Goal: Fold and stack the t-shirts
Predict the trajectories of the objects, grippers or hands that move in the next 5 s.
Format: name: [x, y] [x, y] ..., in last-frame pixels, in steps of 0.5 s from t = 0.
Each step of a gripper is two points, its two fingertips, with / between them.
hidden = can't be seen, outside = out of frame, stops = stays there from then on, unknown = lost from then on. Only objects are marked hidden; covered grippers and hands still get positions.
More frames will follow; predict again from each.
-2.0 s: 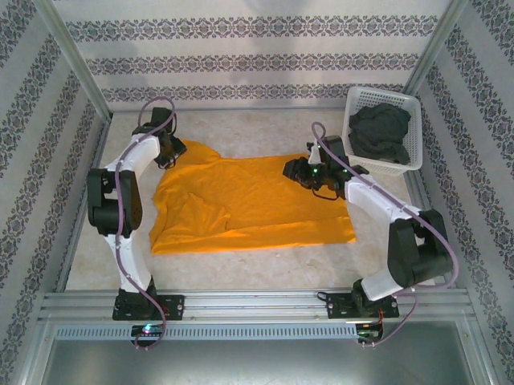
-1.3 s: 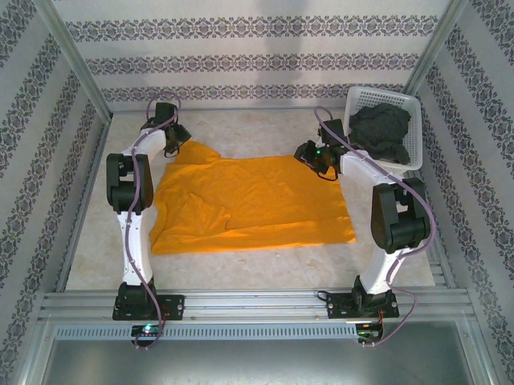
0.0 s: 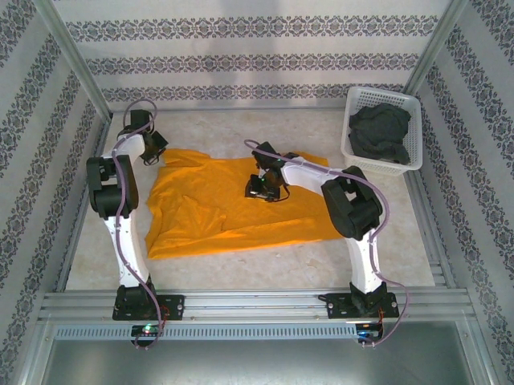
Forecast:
orange t-shirt: [241, 204] [230, 205] [230, 205] [230, 205] [230, 205] [230, 205] [231, 206] [233, 207] [234, 207] [234, 209] [234, 212]
robot's left gripper: [160, 151]/[160, 151] [150, 146]/[150, 146] [158, 149]/[159, 148] [163, 154]/[163, 153] [163, 154]/[163, 153] [160, 152]/[160, 152] [154, 167]/[155, 167] [155, 179]/[155, 179] [156, 183]/[156, 183] [155, 184]/[155, 184] [151, 190]/[151, 190]
robot's right gripper: [249, 197]/[258, 199] [237, 196]/[246, 199] [294, 142]/[303, 147] [294, 147]/[305, 151] [295, 157]/[298, 158] [300, 146]/[300, 146] [297, 153]/[304, 154] [288, 148]/[295, 158] [292, 150]/[295, 161] [294, 155]/[294, 156] [298, 162]/[298, 163]

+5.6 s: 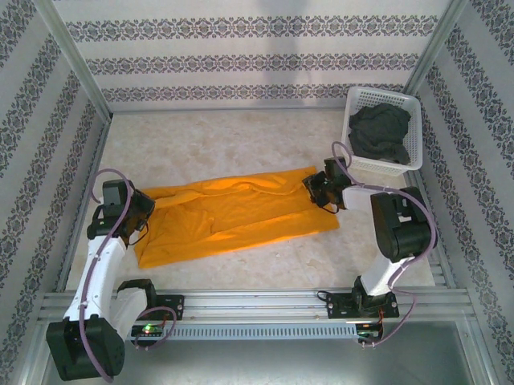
robot's left gripper: [150, 204]/[150, 203] [148, 205]/[149, 205] [149, 205]/[149, 205] [150, 204]/[150, 204] [150, 205]/[151, 204] [143, 191]/[143, 191] [144, 220]/[144, 220] [147, 242]/[147, 242] [152, 254]/[152, 253] [152, 253]/[152, 253] [158, 249]/[158, 249]
robot's right gripper: [305, 183]/[308, 190] [302, 163]/[310, 173] [305, 172]/[313, 181] [304, 176]/[311, 184] [310, 179]/[310, 179] [320, 164]/[321, 165] [326, 186]/[327, 187] [328, 195]/[328, 195] [329, 198]/[329, 198] [328, 200]/[329, 200] [326, 199]/[332, 202]

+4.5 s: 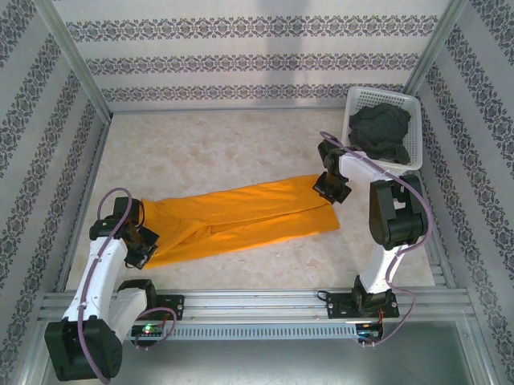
orange t-shirt: [235, 220] [235, 220] [235, 220] [235, 220] [234, 220] [233, 213] [228, 191] stops
robot's left gripper: [152, 253]/[152, 253] [157, 249]/[158, 249] [174, 242]/[175, 242] [179, 246]/[179, 245] [164, 228]/[169, 221] [164, 216]/[167, 211] [158, 180]/[165, 170] [171, 188]/[178, 180] [184, 194]/[188, 190] [200, 208]/[204, 204] [178, 202]/[185, 195]
robot's right gripper: [328, 200]/[329, 200] [326, 199]/[331, 202] [323, 186]/[334, 192] [318, 184]/[329, 190] [300, 188]/[310, 192] [295, 194]/[304, 199] [281, 167]/[292, 173] [268, 164]/[279, 170] [267, 164]/[278, 170] [267, 167]/[278, 173] [266, 170]/[276, 177]

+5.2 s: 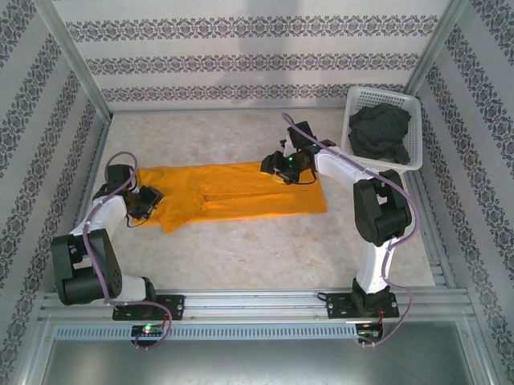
orange t-shirt: [227, 192] [227, 192] [228, 192] [230, 192] [229, 192] [229, 192] [229, 192] [232, 188] [245, 186] [251, 185] [252, 184]
robot's left gripper: [156, 207]/[162, 199] [154, 211]/[159, 204] [156, 214]/[160, 208] [160, 217]/[165, 212] [157, 206]/[157, 206] [151, 196]/[152, 195] [136, 193]/[143, 186] [172, 206]/[176, 200] [188, 162]/[192, 157] [237, 132]/[242, 126] [207, 163]/[215, 154]
robot's right gripper: [262, 172]/[273, 178] [258, 174]/[268, 180] [257, 172]/[268, 178] [258, 172]/[268, 178] [259, 172]/[269, 178] [259, 172]/[269, 178] [284, 174]/[289, 177] [304, 184]/[308, 185] [295, 226]/[301, 227] [246, 232]/[254, 235] [292, 208]/[302, 215]

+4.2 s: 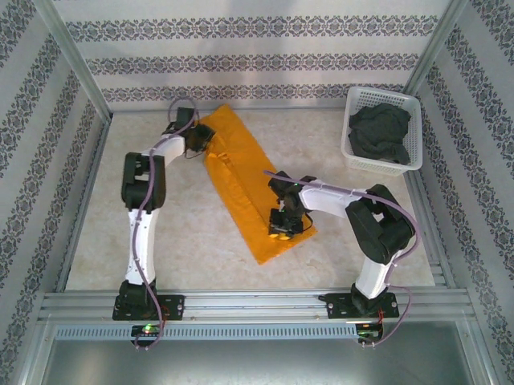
orange t-shirt: [251, 185] [251, 185] [252, 184] [253, 184] [252, 186] [252, 187] [253, 181] [252, 168] [252, 164] stops
robot's left gripper: [209, 142]/[212, 136] [226, 140]/[233, 131] [214, 203]/[222, 195] [223, 261]/[234, 254] [237, 253]/[237, 253] [233, 270]/[233, 270] [234, 237]/[234, 237] [219, 186]/[219, 186] [222, 169]/[227, 163] [216, 201]/[225, 191] [221, 217]/[227, 205]
robot's right gripper: [274, 236]/[280, 238] [256, 217]/[266, 221] [293, 226]/[304, 231] [282, 249]/[292, 252] [285, 249]/[285, 249] [287, 260]/[287, 261] [289, 243]/[290, 243] [280, 181]/[280, 181] [273, 158]/[279, 163] [287, 179]/[297, 186] [280, 199]/[288, 207]

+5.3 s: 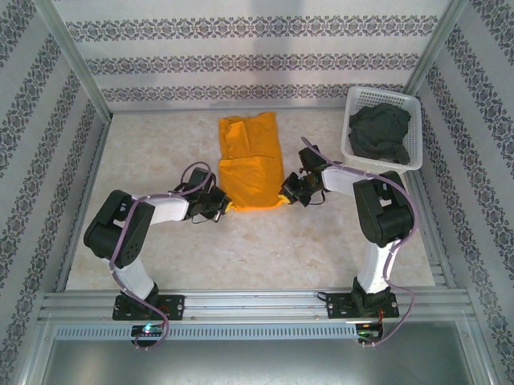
orange t-shirt: [251, 163] [252, 178] [254, 188] [254, 178] [253, 172] [255, 170] [255, 166] [205, 157] [152, 147] [150, 143] [150, 143]
robot's left gripper: [230, 205]/[231, 204] [226, 219]/[226, 218] [224, 201]/[225, 201] [228, 152]/[228, 151] [219, 157]/[227, 145] [240, 208]/[248, 193] [250, 188]/[251, 185] [182, 174]/[182, 174] [144, 160]/[144, 160] [136, 171]/[147, 149] [141, 193]/[166, 177]
robot's right gripper: [281, 198]/[281, 198] [284, 217]/[284, 217] [286, 216]/[286, 216] [283, 159]/[284, 160] [280, 134]/[287, 144] [292, 171]/[301, 181] [294, 170]/[301, 180] [295, 174]/[303, 183] [292, 175]/[300, 184] [290, 166]/[308, 181] [314, 165]/[337, 179]

